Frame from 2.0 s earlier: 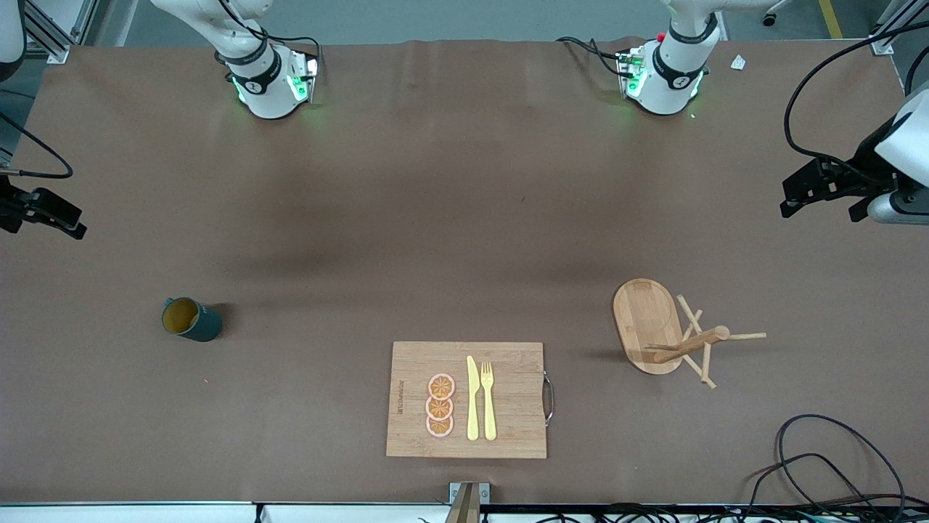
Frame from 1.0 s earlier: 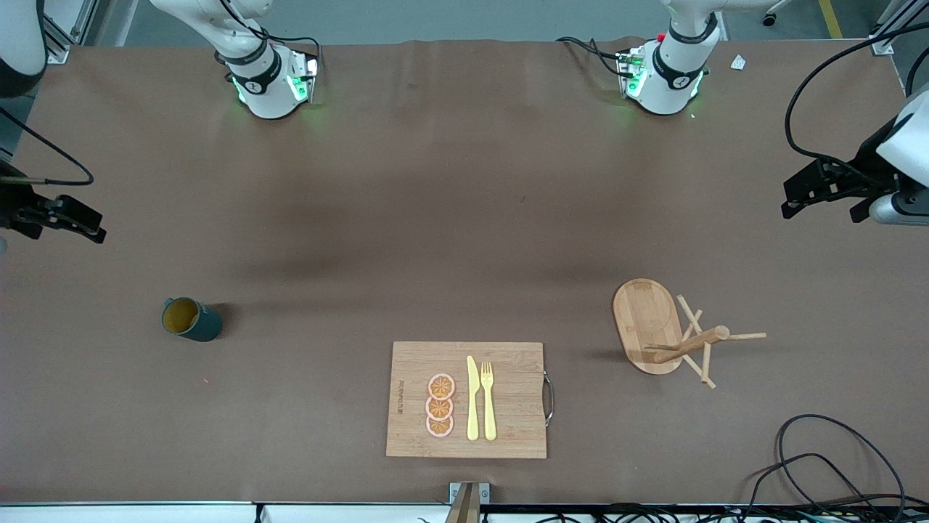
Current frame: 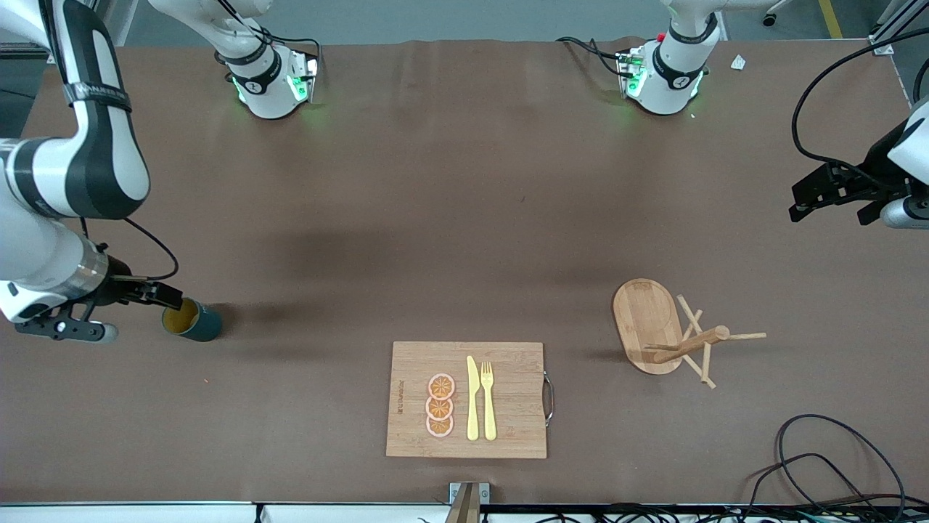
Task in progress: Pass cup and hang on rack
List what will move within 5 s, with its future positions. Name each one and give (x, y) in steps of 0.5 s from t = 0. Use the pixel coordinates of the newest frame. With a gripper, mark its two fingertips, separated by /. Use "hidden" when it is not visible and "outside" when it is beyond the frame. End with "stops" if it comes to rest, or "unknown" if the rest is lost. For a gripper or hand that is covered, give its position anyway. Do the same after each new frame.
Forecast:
dark teal cup: (192, 320) (192, 320) (192, 320) (192, 320) (192, 320) (192, 320) (192, 320) (192, 320) (206, 314) (238, 303) (270, 292)
robot's right gripper: (129, 299)/(177, 305) (155, 310)/(198, 316) (177, 302)/(217, 307) (178, 305)/(218, 310) (176, 309)/(215, 315) (180, 314)/(218, 319) (185, 312)/(222, 318) (196, 312)/(217, 315) (206, 311)/(211, 312) (212, 306)/(214, 306) (275, 287)/(277, 286)

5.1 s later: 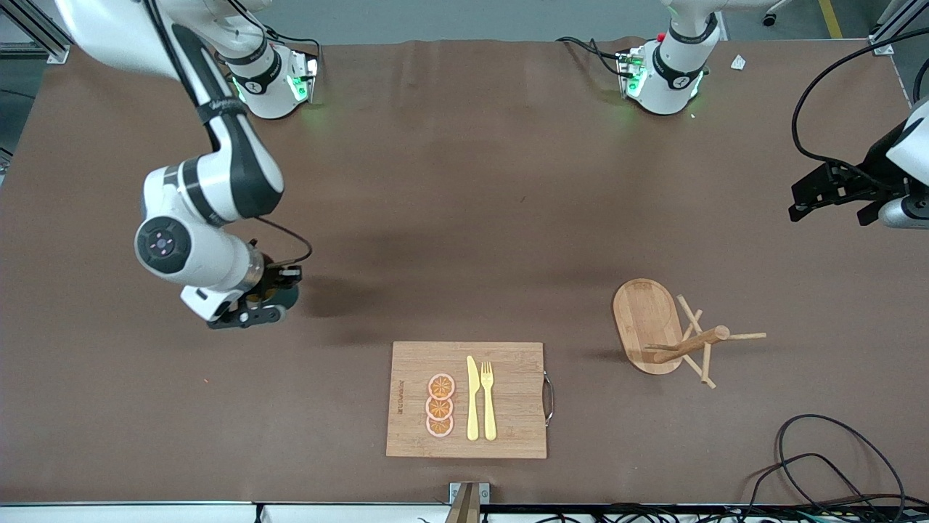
dark teal cup: (274, 291) (355, 263) (436, 235) (471, 231) (474, 228) (477, 227) stops
robot's left gripper: (794, 217)/(858, 220) (794, 217)/(858, 220) (794, 217)/(858, 220) (805, 218)/(869, 220) (798, 221)/(859, 222) (795, 220)/(855, 218) (784, 217)/(843, 214) (768, 215)/(827, 204) (761, 214)/(819, 200) (720, 207)/(776, 188) (700, 201)/(755, 180)
robot's right gripper: (286, 283)/(288, 282) (381, 245)/(383, 245) (450, 221)/(452, 221) (483, 226)/(485, 226) (482, 224)/(484, 224) (488, 215)/(490, 215) (497, 218)/(498, 218) (496, 221)/(499, 221) (491, 221)/(503, 220) (483, 217)/(496, 216) (472, 217)/(501, 216)

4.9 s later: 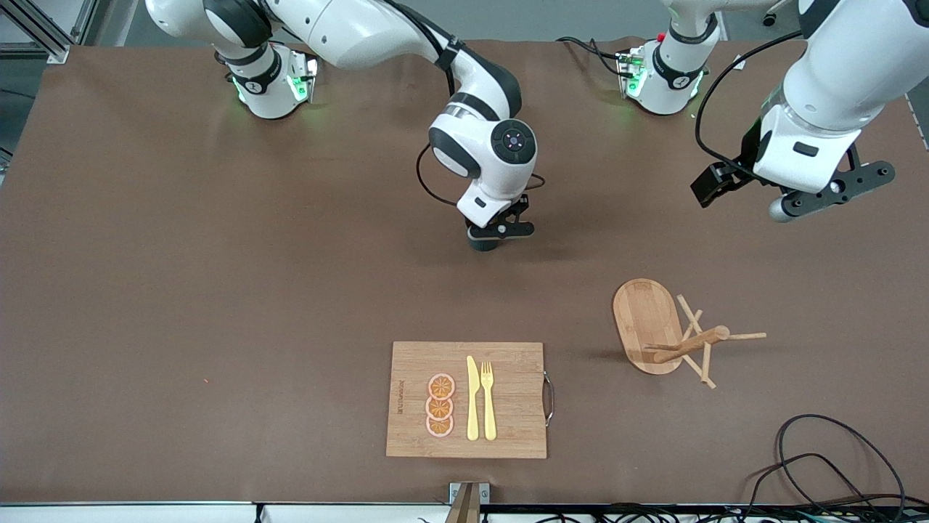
dark teal cup: (483, 227) (483, 227) (483, 227) (483, 227) (483, 227) (484, 227) (485, 229) (485, 230) (485, 230) (477, 234) (460, 241)
robot's left gripper: (704, 202)/(758, 182) (685, 198)/(739, 176) (635, 186)/(686, 161) (559, 178)/(606, 149) (484, 175)/(520, 146) (471, 199)/(499, 172) (461, 210)/(489, 185) (463, 218)/(491, 194) (474, 226)/(493, 209) (481, 224)/(487, 219) (475, 225)/(477, 224)
robot's right gripper: (478, 217)/(500, 216) (457, 212)/(499, 213) (334, 181)/(388, 190) (159, 204)/(222, 214) (54, 210)/(120, 219) (59, 225)/(121, 230) (1, 224)/(65, 223) (5, 215)/(71, 212) stops

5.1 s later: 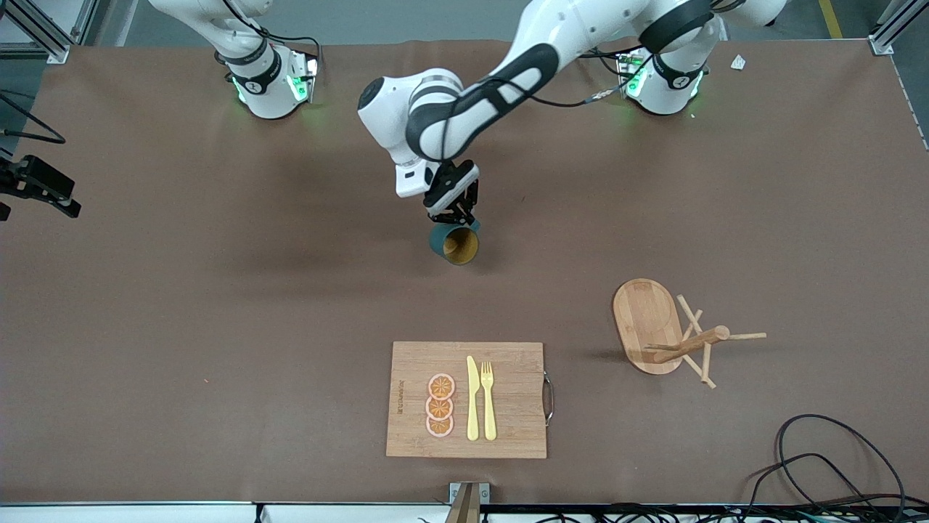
dark teal cup: (454, 243) (471, 252) (504, 251) (556, 250) (594, 262) (632, 273) (665, 284) (685, 294) (679, 302) (674, 309) (672, 311)
robot's left gripper: (472, 224)/(473, 223) (484, 229)/(486, 227) (503, 219)/(505, 217) (567, 216)/(569, 214) (632, 229)/(633, 227) (649, 246)/(650, 245) (666, 257)/(667, 255) (685, 265)/(686, 264) (688, 269)/(689, 267) (693, 282)/(703, 265) (714, 290)/(726, 262)

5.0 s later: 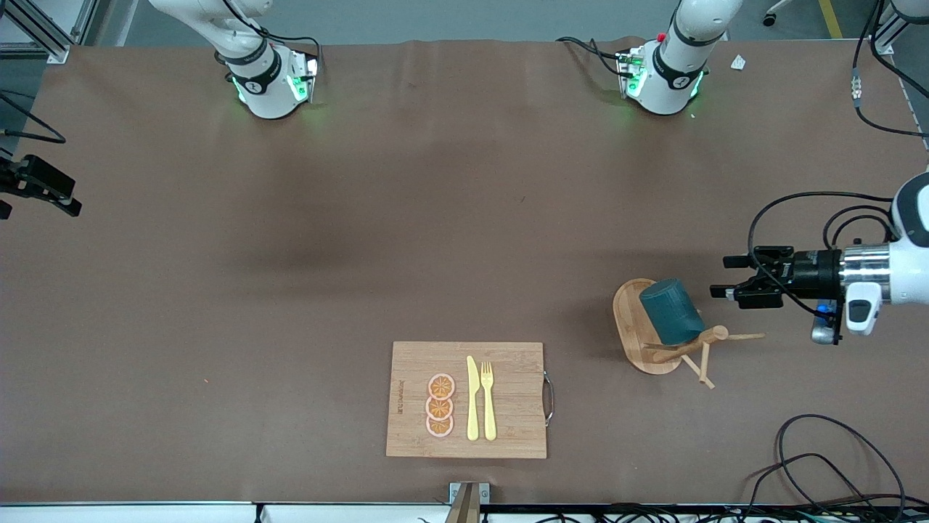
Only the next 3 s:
robot's left gripper: (714, 290)/(726, 262) (749, 255)/(772, 232) (745, 226)/(789, 219) (743, 218)/(797, 217) (750, 212)/(809, 209) (800, 184)/(864, 180) (796, 154)/(859, 150)

